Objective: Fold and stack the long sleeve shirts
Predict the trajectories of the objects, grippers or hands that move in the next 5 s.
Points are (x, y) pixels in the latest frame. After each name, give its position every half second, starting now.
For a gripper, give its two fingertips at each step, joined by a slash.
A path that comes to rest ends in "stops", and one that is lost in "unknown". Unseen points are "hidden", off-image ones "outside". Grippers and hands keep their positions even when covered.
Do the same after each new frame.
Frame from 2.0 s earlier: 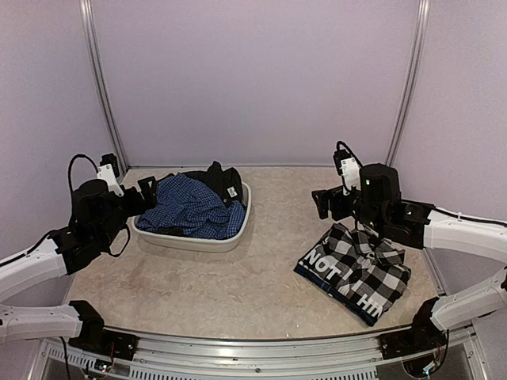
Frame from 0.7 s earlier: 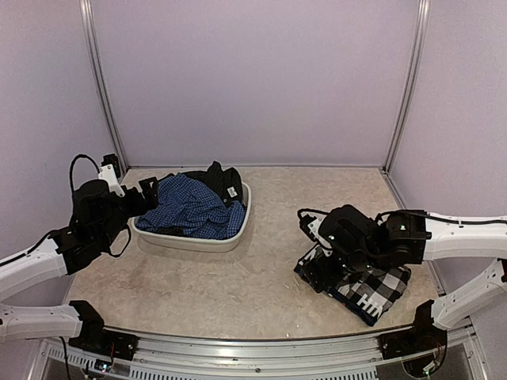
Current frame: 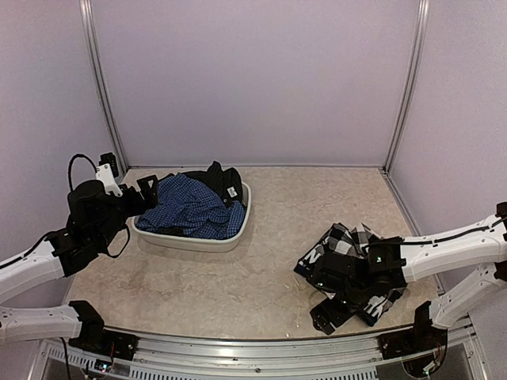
folded black and white plaid shirt with lettering: (355, 269) (363, 261) (375, 248) (379, 241) (388, 228) (394, 222) stops
folded navy plaid shirt: (351, 279) (359, 270) (371, 257) (375, 250) (384, 237) (390, 233) stops
robot's left gripper: (127, 186)/(156, 177) (126, 186)/(155, 177) (127, 186)/(156, 177) (140, 190)/(168, 183) (143, 191)/(170, 184) (144, 191)/(171, 184) (142, 194)/(170, 187) (142, 206)/(171, 198) (155, 227)/(177, 220) (190, 213)/(211, 220) (220, 224)/(231, 245)
robot's right gripper: (315, 326)/(340, 308) (334, 312)/(363, 300) (357, 291)/(389, 285) (362, 277)/(394, 272) (376, 259)/(406, 255) (387, 254)/(415, 249) (358, 261)/(389, 254) (278, 239)/(308, 230) (231, 224)/(257, 217) (258, 238)/(284, 229) (285, 235)/(310, 228)

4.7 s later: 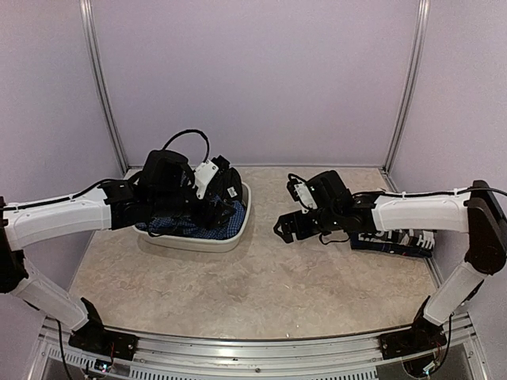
blue checked long sleeve shirt: (190, 209) (190, 209) (180, 207) (154, 203) (153, 186) (153, 178) (153, 178) (153, 179) (155, 175) (191, 174) (254, 209)
white plastic basket: (193, 218) (193, 218) (183, 216) (158, 210) (157, 193) (156, 186) stops
black shirt: (200, 197) (200, 197) (189, 196) (163, 191) (162, 177) (160, 171) (160, 172) stops
robot's left gripper: (217, 196)/(235, 213) (215, 233)/(224, 255) (207, 239)/(209, 245) (182, 226)/(182, 229) (180, 209)/(180, 211) (169, 199)/(169, 210) (148, 153)/(165, 177) (131, 177)/(155, 186) (145, 178)/(146, 179) (208, 68)/(209, 68) (264, 134)/(265, 134)
robot's right gripper: (275, 230)/(300, 222) (289, 240)/(312, 232) (286, 244)/(308, 236) (283, 251)/(304, 243) (279, 251)/(300, 244) (276, 251)/(296, 244) (275, 251)/(295, 245) (274, 246)/(294, 239) (271, 249)/(292, 242) (279, 233)/(302, 227) (300, 235)/(326, 231)

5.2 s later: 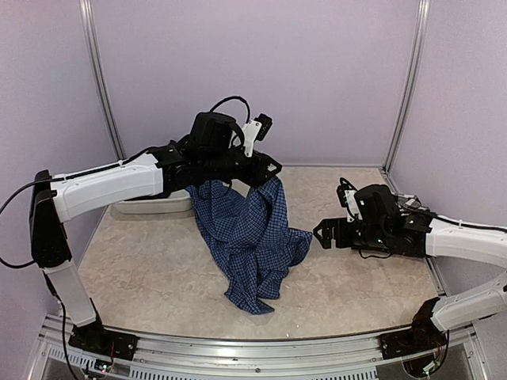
blue checked long sleeve shirt: (248, 237) (242, 240) (240, 239) (240, 239) (279, 263) (283, 265) (279, 266) (275, 256) (278, 255) (285, 259) (285, 259)
robot's left gripper: (271, 164)/(281, 168) (214, 196)/(244, 204) (187, 212)/(216, 208) (203, 222)/(219, 219) (257, 217)/(258, 217) (266, 202)/(267, 202) (255, 208)/(256, 208) (239, 210)/(239, 210) (201, 214)/(203, 214) (199, 235)/(215, 237) (195, 236)/(219, 242)
robot's right gripper: (314, 232)/(342, 229) (280, 239)/(306, 229) (252, 252)/(275, 240) (259, 251)/(283, 240) (281, 239)/(308, 227) (292, 239)/(319, 227) (271, 248)/(292, 233) (292, 231)/(292, 231) (348, 192)/(348, 192) (355, 212)/(374, 208) (335, 221)/(360, 216)

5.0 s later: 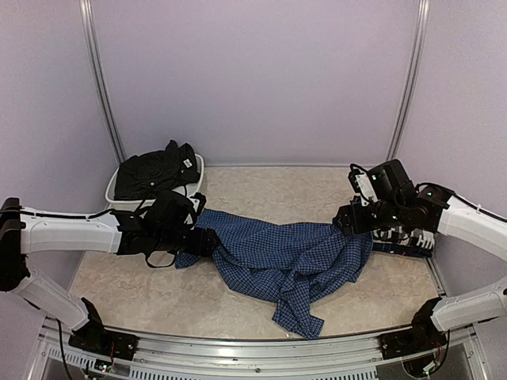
blue checked long sleeve shirt: (285, 259) (287, 259) (304, 227) (305, 228) (299, 223) (282, 211) (265, 198) (253, 191) (251, 191) (250, 185) (247, 190)
robot's left gripper: (195, 236)/(219, 242) (191, 232)/(217, 238) (190, 215)/(217, 223) (215, 225)/(236, 246) (236, 242)/(247, 259) (240, 249)/(242, 252) (213, 173)/(214, 173) (167, 100)/(167, 100) (151, 91)/(152, 91) (59, 47)/(59, 47) (74, 53)/(74, 52)
robot's right gripper: (335, 221)/(360, 216) (331, 209)/(331, 209) (352, 123)/(352, 123) (348, 131)/(348, 131) (355, 129)/(355, 129) (354, 136)/(354, 136) (361, 122)/(361, 122) (363, 95)/(363, 95) (383, 89)/(383, 89) (451, 58)/(451, 58) (442, 69)/(442, 69)

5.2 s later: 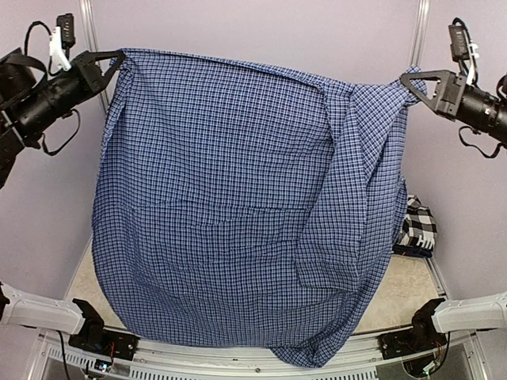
blue checked long sleeve shirt: (246, 198) (245, 232) stops
robot's left gripper: (124, 55)/(124, 55) (174, 132)/(174, 132) (189, 140)/(189, 140) (178, 147)/(191, 144) (155, 152)/(177, 144) (160, 166)/(182, 158) (160, 173)/(183, 165) (159, 178)/(183, 171) (161, 180)/(184, 173) (165, 201)/(189, 195) (167, 232)/(190, 227)
robot's right gripper: (400, 78)/(400, 78) (329, 139)/(329, 139) (319, 162)/(319, 162) (319, 156)/(332, 159) (300, 184)/(316, 183) (295, 213)/(308, 210) (299, 219)/(300, 219) (293, 174)/(293, 174) (296, 156)/(304, 156) (301, 189)/(318, 188) (274, 293)/(288, 276)

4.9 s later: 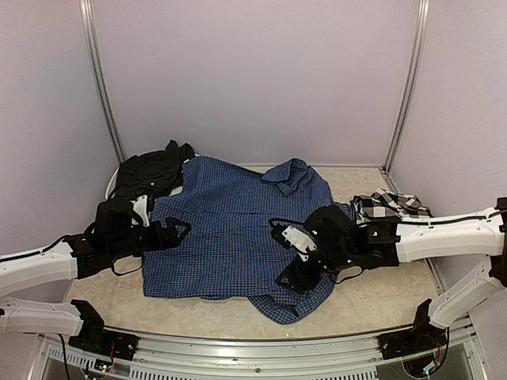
blue checked long sleeve shirt: (243, 234) (243, 234) (243, 235) (244, 237) (245, 239) (245, 238) (245, 238) (245, 237) (247, 236) (249, 235) (254, 233)
robot's left gripper: (167, 231)/(190, 226) (168, 236)/(192, 231) (166, 233)/(191, 229) (164, 235)/(188, 232) (163, 235)/(188, 232) (173, 256)/(196, 255) (179, 273)/(207, 276) (195, 272)/(221, 288) (196, 287)/(215, 306) (192, 295)/(209, 315) (194, 299)/(207, 314)
robot's right gripper: (277, 281)/(291, 265) (262, 321)/(272, 306) (256, 317)/(265, 303) (276, 321)/(276, 321) (282, 329)/(282, 329) (298, 281)/(298, 281) (307, 271)/(307, 271) (306, 281)/(306, 281) (321, 263)/(321, 263) (360, 257)/(360, 257) (380, 238)/(380, 238)

